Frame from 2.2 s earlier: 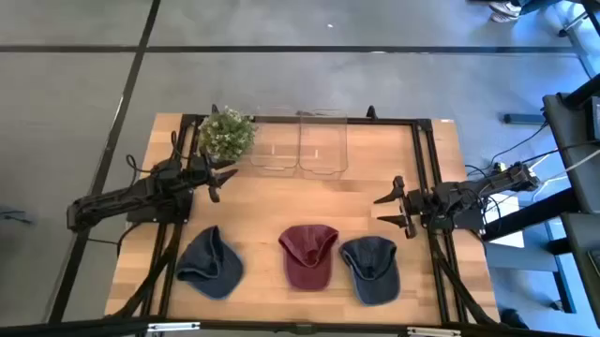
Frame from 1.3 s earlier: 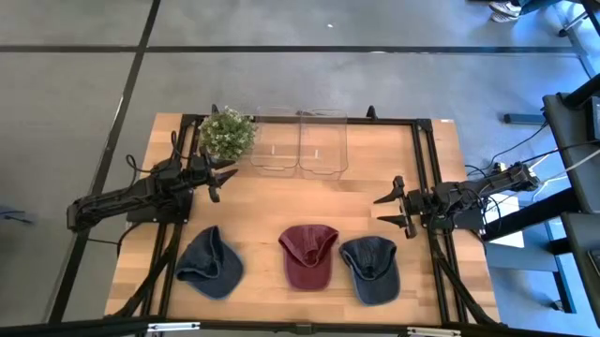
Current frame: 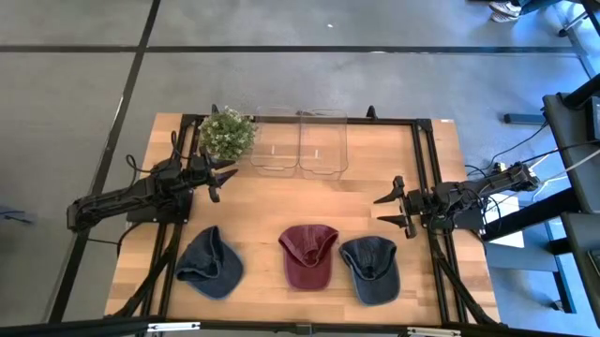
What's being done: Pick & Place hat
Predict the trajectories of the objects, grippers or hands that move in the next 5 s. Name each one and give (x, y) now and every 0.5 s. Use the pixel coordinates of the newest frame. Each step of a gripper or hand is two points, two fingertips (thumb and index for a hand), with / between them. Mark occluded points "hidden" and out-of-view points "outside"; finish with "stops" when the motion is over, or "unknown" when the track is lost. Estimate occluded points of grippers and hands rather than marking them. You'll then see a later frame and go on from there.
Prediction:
dark blue denim cap: (371, 270) (371, 270) (371, 270) (371, 270) (371, 270) (371, 270) (371, 269) (371, 268) (369, 257) (352, 221) (331, 179)
robot's right gripper: (377, 217)/(374, 204) (379, 192)/(378, 181) (392, 170)/(392, 160) (367, 190)/(371, 180) (361, 233)/(362, 221) (362, 244)/(361, 231) (363, 243)/(362, 232) (363, 240)/(362, 237) (365, 231)/(365, 230) (356, 189)/(356, 188) (347, 154)/(347, 153)

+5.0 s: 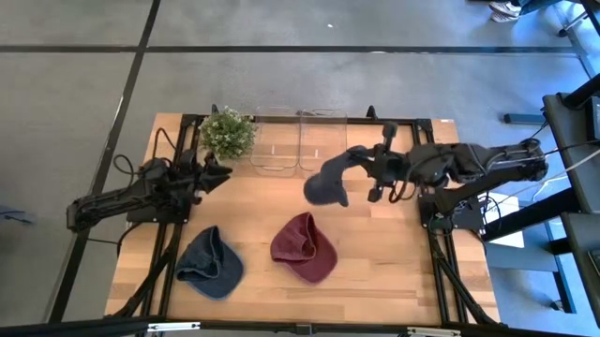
dark blue denim cap: (331, 179) (322, 203) (319, 223) (327, 239) (322, 238) (316, 238) (311, 237) stops
robot's left gripper: (233, 172)/(230, 177) (246, 173)/(242, 178) (277, 180)/(269, 185) (302, 191)/(293, 195) (301, 190)/(291, 195) (300, 197)/(289, 201) (294, 206)/(285, 208) stops
robot's right gripper: (347, 154)/(347, 153) (321, 167)/(320, 166) (335, 206)/(335, 205) (325, 218)/(324, 217) (312, 222)/(312, 221) (301, 213)/(301, 212) (301, 212)/(301, 212) stops

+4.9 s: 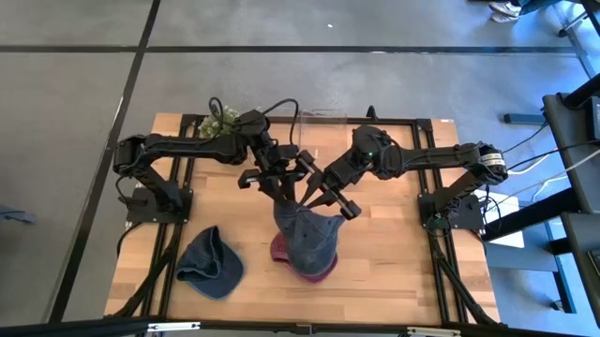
dark blue denim cap: (308, 236) (309, 236) (312, 219) (286, 172) (285, 126) (282, 124) (283, 118) stops
human hand: outside outside outside outside outside outside (231, 315)/(223, 301) (223, 311)/(215, 297) (220, 309)/(211, 296) (221, 310)/(210, 295) (232, 311)/(222, 300)
robot's left gripper: (293, 206)/(287, 207) (290, 205)/(290, 205) (290, 190)/(290, 190) (289, 152)/(289, 152) (282, 113)/(282, 113) (279, 103)/(279, 103) (283, 101)/(283, 101) (279, 95)/(279, 95) stops
robot's right gripper: (299, 209)/(298, 208) (300, 209)/(298, 207) (314, 202)/(304, 189) (340, 150)/(342, 134) (336, 168)/(339, 155) (332, 138)/(339, 125) stops

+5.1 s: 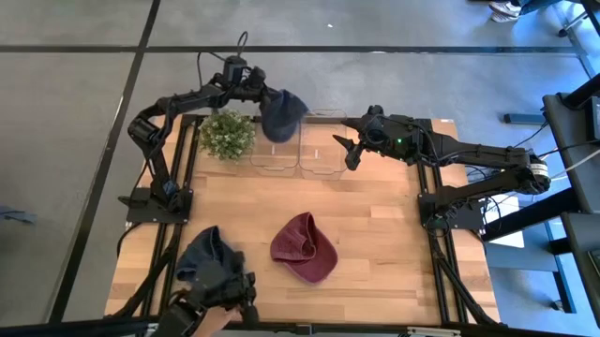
maroon cap: (304, 249) (304, 249) (304, 249) (304, 249) (304, 249) (304, 249) (304, 249) (304, 249) (302, 259) (310, 260) (313, 248)
robot's left gripper: (282, 95)/(282, 95) (279, 92)/(279, 93) (270, 79)/(273, 83) (283, 125)/(281, 132) (275, 183)/(273, 190) (271, 221)/(269, 229) (270, 235)/(268, 243) (272, 231)/(271, 239) (273, 230)/(270, 238) (282, 215)/(276, 224) (283, 197)/(281, 209)
robot's right gripper: (334, 135)/(341, 123) (334, 135)/(341, 124) (334, 135)/(341, 124) (326, 144)/(331, 131) (317, 175)/(320, 163) (332, 232)/(336, 222) (331, 247)/(336, 239) (328, 253)/(332, 247) (329, 255)/(329, 255) (339, 257)/(339, 257) (343, 242)/(343, 242)

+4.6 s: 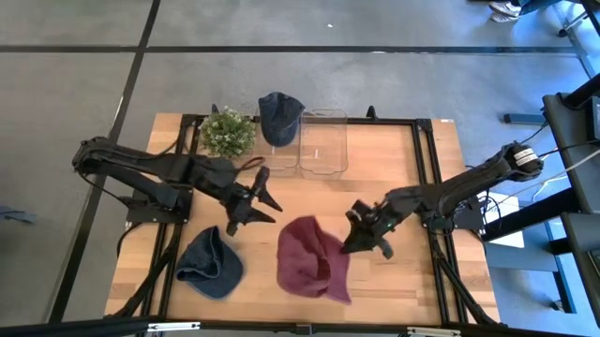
maroon cap: (312, 259) (313, 244) (314, 229) (312, 229) (311, 226) (308, 227) (304, 229) (282, 218) (293, 183) (326, 138) (327, 126)
robot's left gripper: (282, 211)/(276, 221) (283, 199)/(281, 210) (282, 208)/(279, 220) (282, 208)/(278, 220) (282, 208)/(279, 219) (282, 209)/(279, 218) (281, 212)/(280, 213) (283, 203)/(283, 205) (308, 152)/(308, 154) (321, 112)/(322, 114) (316, 107)/(316, 108)
robot's right gripper: (340, 252)/(340, 252) (344, 243)/(344, 243) (339, 234)/(339, 234) (339, 234)/(338, 234) (338, 233)/(338, 233) (336, 230)/(336, 230) (335, 226)/(334, 226) (336, 211)/(330, 206) (353, 162)/(354, 152) stops

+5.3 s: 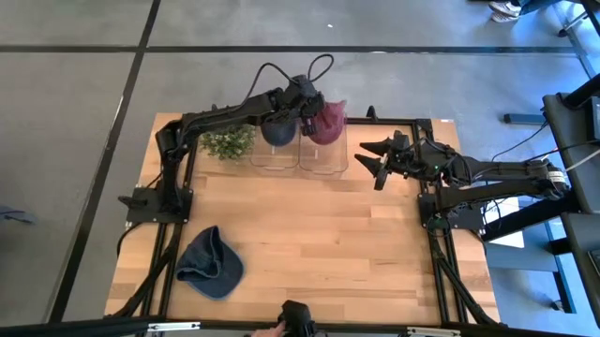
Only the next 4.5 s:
human hand: (286, 335)/(284, 322) (290, 333)/(291, 319) (294, 328)/(295, 313) (297, 327)/(297, 312) (292, 327)/(293, 312) outside outside outside outside outside
robot's left gripper: (317, 101)/(318, 103) (322, 104)/(322, 106) (323, 100)/(323, 103) (328, 98)/(328, 103) (320, 78)/(322, 87) (301, 143)/(303, 152) (271, 195)/(276, 204) (219, 239)/(227, 245) (188, 251)/(198, 254) (191, 240)/(200, 242)
robot's right gripper: (355, 155)/(359, 145) (356, 152)/(361, 143) (356, 153)/(361, 143) (356, 153)/(361, 144) (356, 154)/(361, 144) (357, 151)/(363, 141) (350, 157)/(356, 148) (338, 174)/(342, 164) (333, 179)/(337, 170) (330, 176)/(334, 166)

